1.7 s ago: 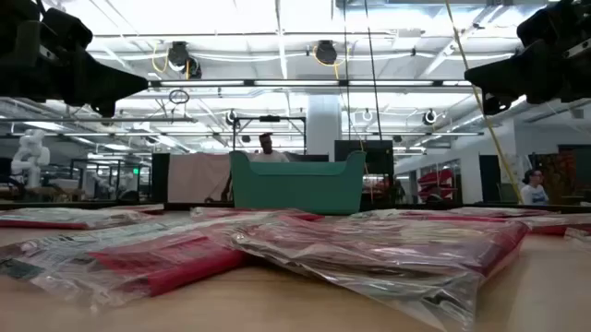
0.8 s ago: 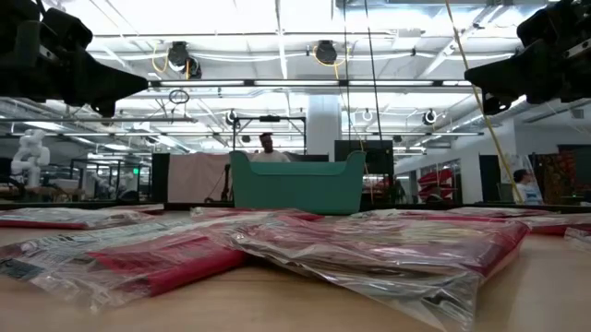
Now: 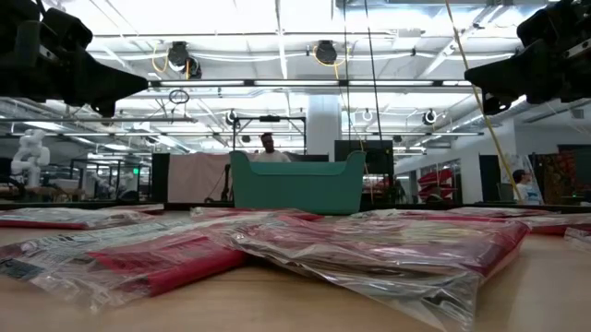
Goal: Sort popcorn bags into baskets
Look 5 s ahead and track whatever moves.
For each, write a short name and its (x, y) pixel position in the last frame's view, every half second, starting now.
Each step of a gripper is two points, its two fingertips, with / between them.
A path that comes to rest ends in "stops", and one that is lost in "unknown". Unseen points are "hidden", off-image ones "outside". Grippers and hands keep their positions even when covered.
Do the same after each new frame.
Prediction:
robot's left gripper: (147, 86)/(146, 84) (147, 86)/(146, 84) (147, 86)/(146, 84) (147, 86)/(146, 84) (147, 86)/(146, 84) (147, 86)/(146, 84) (147, 86)/(146, 84) (148, 86)/(146, 84) (148, 64)/(147, 62) outside (200, 8)/(199, 6)
robot's right gripper: (471, 89)/(471, 89) (471, 89)/(471, 89) (471, 89)/(471, 89) (471, 89)/(471, 89) (467, 70)/(467, 70) (459, 74)/(459, 74) outside outside (394, 13)/(394, 13) (402, 97)/(402, 97) (418, 131)/(419, 132)

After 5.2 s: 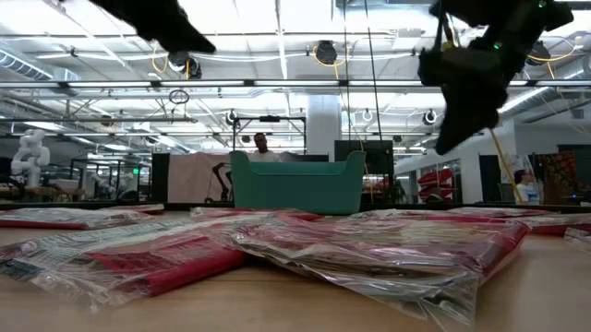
red popcorn bag: (403, 217) (391, 216) (380, 216) (354, 209) (319, 191) (304, 172) (292, 152) (279, 131) (266, 110) (260, 84) (259, 60)
robot's left gripper: (216, 55)/(215, 54) (248, 91)/(247, 90) (249, 92)/(248, 91) (248, 91)/(247, 90) (241, 121)/(241, 121) (259, 155)/(259, 150) (267, 157)/(275, 151) (294, 161)/(295, 160) (262, 119)/(262, 119) (257, 71)/(257, 73) (251, 65)/(250, 68)
robot's right gripper: (440, 151)/(442, 154) (465, 203)/(462, 199) (461, 233)/(457, 228) (415, 216)/(415, 216) (368, 161)/(368, 161) (337, 116)/(337, 116) (334, 108)/(334, 108) (335, 106)/(335, 106) (334, 89)/(337, 92) (305, 56)/(312, 77) (290, 50)/(293, 87)

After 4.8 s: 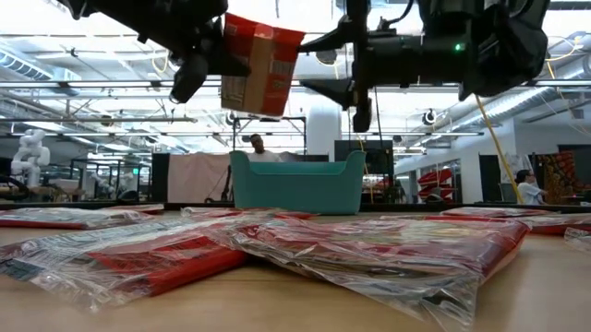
red popcorn bag: (260, 66) (258, 50) (253, 53) (249, 64) (255, 58) (262, 58) (281, 67) (295, 76) (293, 84) (293, 91) (287, 90)
robot's left gripper: (250, 69)/(250, 72) (252, 51)/(250, 55) (238, 54)/(237, 58) (240, 65)/(239, 68) (246, 57)/(245, 61) (247, 51)/(243, 67) (230, 57)/(241, 81) (239, 19)/(242, 7) (234, 68)/(235, 49) (271, 80)/(266, 56) (272, 75)/(272, 74)
robot's right gripper: (295, 54)/(300, 84) (286, 72)/(289, 113) (290, 78)/(295, 114) (293, 47)/(298, 79) (267, 41)/(272, 69) (273, 62)/(273, 64) (304, 63)/(304, 63) (319, 61)/(319, 61) (326, 77)/(326, 77) (331, 80)/(331, 80) (329, 82)/(329, 83)

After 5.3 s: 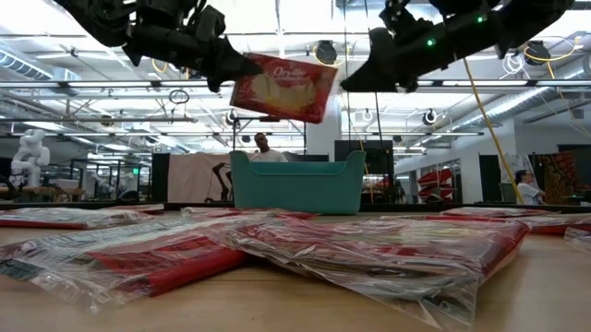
red popcorn bag: (284, 88) (283, 102) (301, 135) (293, 156) (285, 164) (285, 165) hidden hidden hidden hidden hidden
robot's left gripper: (261, 73)/(261, 72) (264, 91)/(264, 90) (284, 122)/(285, 120) (279, 141)/(280, 140) (279, 149)/(281, 147) (278, 150)/(280, 149) (272, 148)/(280, 145) (249, 121)/(256, 118) (230, 159)/(232, 158) (200, 194)/(200, 194) (193, 209)/(198, 204)
robot's right gripper: (344, 86)/(348, 88) (359, 87)/(366, 92) (366, 81)/(372, 89) (367, 79)/(372, 87) (367, 79)/(372, 87) (367, 79)/(372, 87) (367, 79)/(372, 87) (372, 99)/(377, 105) (386, 132)/(392, 137) (393, 144)/(399, 148) (389, 141)/(395, 145)

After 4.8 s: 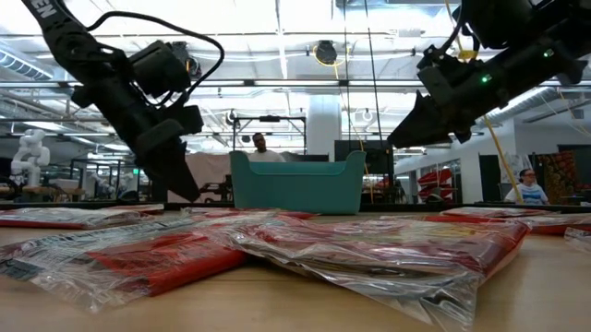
red popcorn bag: (248, 215) (253, 215) (282, 192) (285, 142) (291, 114) (294, 118) (297, 113) (303, 96) (295, 128) (293, 156) (299, 164)
robot's left gripper: (195, 201)/(198, 197) (200, 219)/(202, 217) (230, 177)/(230, 177) (242, 117)/(242, 117) (246, 106)/(246, 106) (245, 107)/(245, 107) (229, 118)/(234, 116) (224, 109)/(227, 107) (237, 124)/(237, 123) (237, 131)/(238, 130) (237, 131)/(238, 130)
robot's right gripper: (389, 140)/(396, 144) (384, 134)/(390, 138) (357, 81)/(362, 92) (334, 100)/(346, 108) (317, 104)/(323, 115) (320, 110)/(321, 111) (321, 104)/(321, 104) (329, 83)/(329, 83) (314, 112)/(314, 112) (308, 149)/(308, 149) (307, 152)/(312, 155)

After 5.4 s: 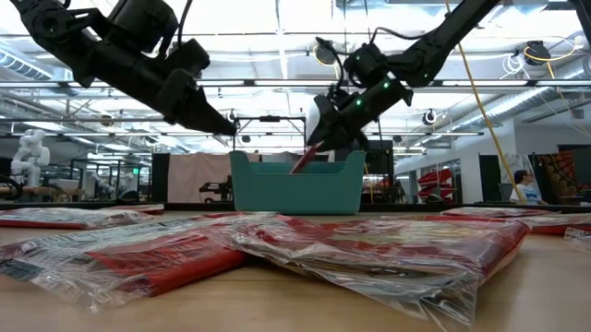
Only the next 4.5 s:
red popcorn bag: (130, 210) (130, 210) (130, 210) (130, 210) (132, 208) (148, 192) (163, 177) (179, 132) (209, 103) (225, 101)
robot's left gripper: (236, 133)/(236, 132) (233, 138)/(233, 138) (204, 161)/(207, 162) (161, 192)/(168, 194) (157, 210)/(170, 216) (160, 213)/(161, 215) (181, 167)/(181, 167) (191, 79)/(191, 79) (210, 52)/(210, 51) (236, 47)/(236, 47)
robot's right gripper: (308, 144)/(317, 150) (312, 114)/(321, 121) (293, 103)/(299, 110) (297, 108)/(301, 116) (305, 120)/(309, 129) (301, 109)/(305, 119) (298, 93)/(306, 104) (282, 78)/(293, 89) (202, 66)/(222, 66) (210, 82)/(236, 80)

